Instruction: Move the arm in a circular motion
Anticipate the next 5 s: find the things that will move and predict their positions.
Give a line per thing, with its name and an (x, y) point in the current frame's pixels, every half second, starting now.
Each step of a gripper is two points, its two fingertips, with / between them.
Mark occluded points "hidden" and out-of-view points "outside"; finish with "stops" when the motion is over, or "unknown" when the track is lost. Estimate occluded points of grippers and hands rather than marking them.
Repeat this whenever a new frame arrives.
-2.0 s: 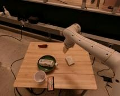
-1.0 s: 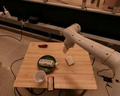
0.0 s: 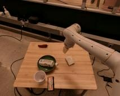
robot's right gripper: (73, 48)/(65, 54) (73, 48)/(65, 54) (72, 48)/(65, 54) (63, 48)/(57, 55) (63, 54)/(59, 63) (63, 57)/(59, 67) (69, 63)/(65, 73) (69, 65)/(64, 74) (74, 73)/(67, 81) (85, 73)/(78, 80) (91, 68)/(83, 74)

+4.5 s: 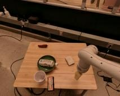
robot's right gripper: (85, 73)/(78, 80) (91, 68)/(83, 74) (92, 63)/(85, 68) (83, 56)/(77, 61) (72, 52)/(68, 59) (62, 54)/(58, 62) (58, 61)/(55, 70) (67, 68)/(62, 79) (82, 71)/(75, 80) (93, 71)/(85, 79) (97, 66)/(89, 73)

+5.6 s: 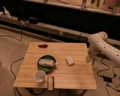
robot's right gripper: (95, 58)/(88, 64) (89, 52)/(83, 58) (79, 49)/(74, 55) (67, 48)/(63, 54) (58, 50)/(54, 57) (54, 59)/(50, 68) (65, 68)/(59, 78) (80, 70)/(73, 78) (89, 69)/(81, 75) (92, 62)/(84, 68) (85, 54)/(79, 60)

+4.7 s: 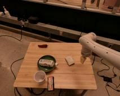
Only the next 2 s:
robot's right gripper: (90, 59)/(83, 64) (81, 53)/(76, 59) (74, 47)/(69, 54) (65, 46)/(61, 53) (51, 49)/(50, 58)

